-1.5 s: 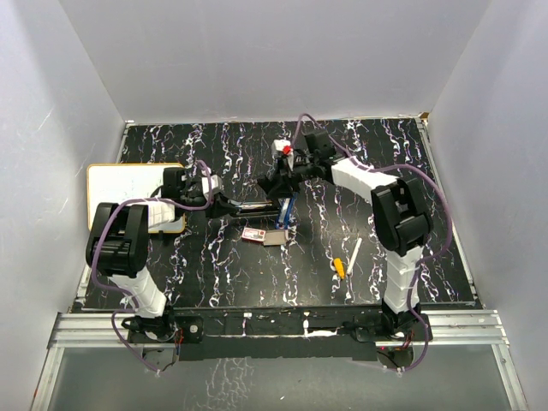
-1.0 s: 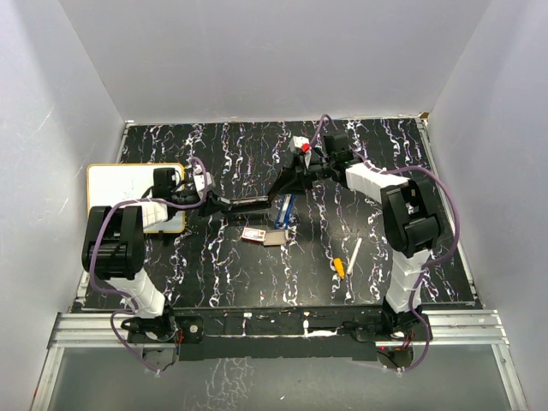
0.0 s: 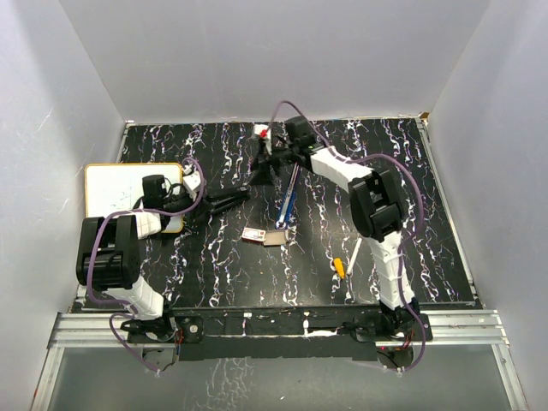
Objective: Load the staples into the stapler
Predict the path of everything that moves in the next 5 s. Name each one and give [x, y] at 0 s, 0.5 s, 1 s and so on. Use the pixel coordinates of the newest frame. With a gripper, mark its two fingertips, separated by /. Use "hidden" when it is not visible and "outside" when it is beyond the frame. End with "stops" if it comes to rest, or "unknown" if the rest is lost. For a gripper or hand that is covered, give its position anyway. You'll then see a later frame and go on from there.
black stapler: [226, 200] [229, 202] [232, 204] [239, 204] [253, 199] [256, 200] [258, 197] [252, 201] [246, 205] [241, 208] [241, 209]
robot's left gripper: [211, 202]/[213, 205] [215, 205]/[217, 208] [215, 205]/[217, 208] [219, 205]/[220, 208] [217, 203]/[219, 206] [210, 200]/[212, 203] [207, 203]/[209, 205] [204, 187]/[213, 197] [209, 184]/[221, 195] [228, 195]/[236, 208] [225, 187]/[234, 202]
robot's right gripper: [248, 184]/[249, 170] [222, 208]/[218, 190] [221, 204]/[220, 198] [236, 195]/[234, 190] [272, 190]/[271, 184] [280, 194]/[280, 188] [282, 189]/[283, 180] [282, 189]/[283, 179] [283, 182]/[285, 171] [286, 186]/[289, 174] [271, 189]/[272, 172]

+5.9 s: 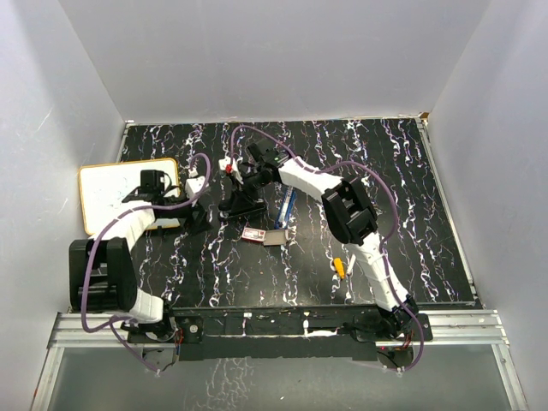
black stapler: [242, 210] [243, 207] [244, 204] [248, 201] [252, 200] [239, 200] [226, 200] [222, 202] [220, 206] stops
robot's left gripper: [203, 210]/[213, 226] [222, 200]/[227, 218] [230, 193]/[233, 204] [232, 198]/[233, 201] [225, 203]/[226, 206] [210, 203]/[211, 206] [206, 204]/[208, 207] [206, 206]/[208, 209] stops
robot's right gripper: [232, 210]/[230, 204] [238, 203]/[237, 197] [237, 201]/[235, 196] [242, 195]/[240, 189] [268, 192]/[267, 186] [285, 193]/[285, 190] [271, 195]/[272, 186] [217, 200]/[215, 180] [212, 209]/[209, 193] [205, 207]/[202, 195] [203, 208]/[201, 200]

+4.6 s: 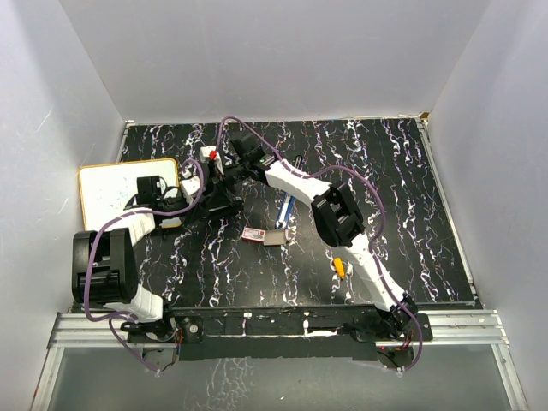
black stapler: [220, 207] [221, 208] [230, 207] [242, 205] [242, 201] [247, 198] [255, 199] stops
robot's left gripper: [208, 209]/[210, 212] [207, 210]/[209, 212] [208, 207]/[210, 210] [208, 210]/[209, 213] [208, 210]/[210, 212] [221, 214]/[223, 216] [228, 222]/[235, 234] [214, 207]/[225, 218] [206, 201]/[219, 211] [203, 200]/[217, 209] [200, 200]/[215, 209]
robot's right gripper: [205, 208]/[202, 196] [203, 206]/[201, 201] [237, 185]/[235, 178] [281, 191]/[282, 185] [276, 179]/[277, 168] [264, 180]/[268, 169] [261, 185]/[266, 176] [256, 189]/[262, 182] [249, 200]/[255, 193] stops

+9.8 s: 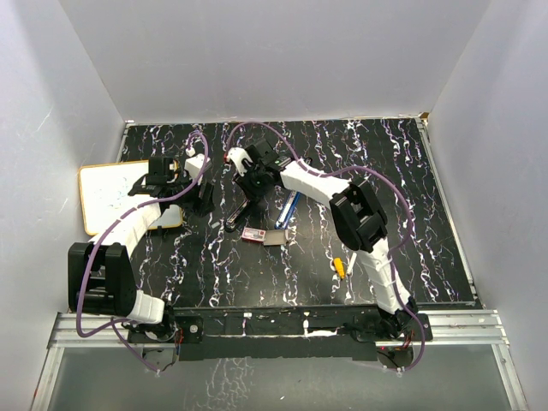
robot's left gripper: [198, 198]/[214, 207] [198, 198]/[214, 207] [202, 200]/[217, 210] [208, 203]/[223, 212] [207, 202]/[221, 211] [203, 201]/[219, 209] [212, 205]/[224, 212] [224, 215]/[232, 219] [230, 219]/[234, 221] stops
robot's right gripper: [248, 199]/[251, 194] [247, 198]/[249, 197] [246, 192]/[247, 192] [256, 178]/[257, 178] [250, 192]/[252, 188] [248, 216]/[254, 207] [246, 210]/[252, 202] [241, 202]/[246, 196] [242, 202]/[247, 196] [245, 205]/[250, 198] [249, 208]/[254, 202]

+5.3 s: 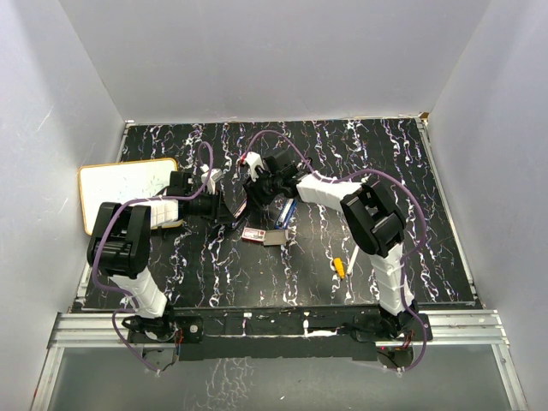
robot's left gripper: [233, 219]/[236, 220] [234, 219]/[237, 220] [234, 219]/[237, 220] [234, 219]/[237, 219] [234, 218]/[237, 219] [234, 218]/[237, 219] [236, 219]/[239, 220] [235, 218]/[238, 219] [225, 206]/[234, 211] [211, 222]/[218, 230] [212, 223]/[216, 228]
robot's right gripper: [247, 206]/[252, 200] [247, 207]/[252, 201] [244, 210]/[247, 205] [242, 211]/[245, 207] [243, 208]/[244, 207] [245, 205]/[246, 204] [251, 190]/[252, 189] [264, 208]/[267, 205] [267, 208]/[274, 198] [274, 202]/[281, 191] [275, 203]/[282, 192]

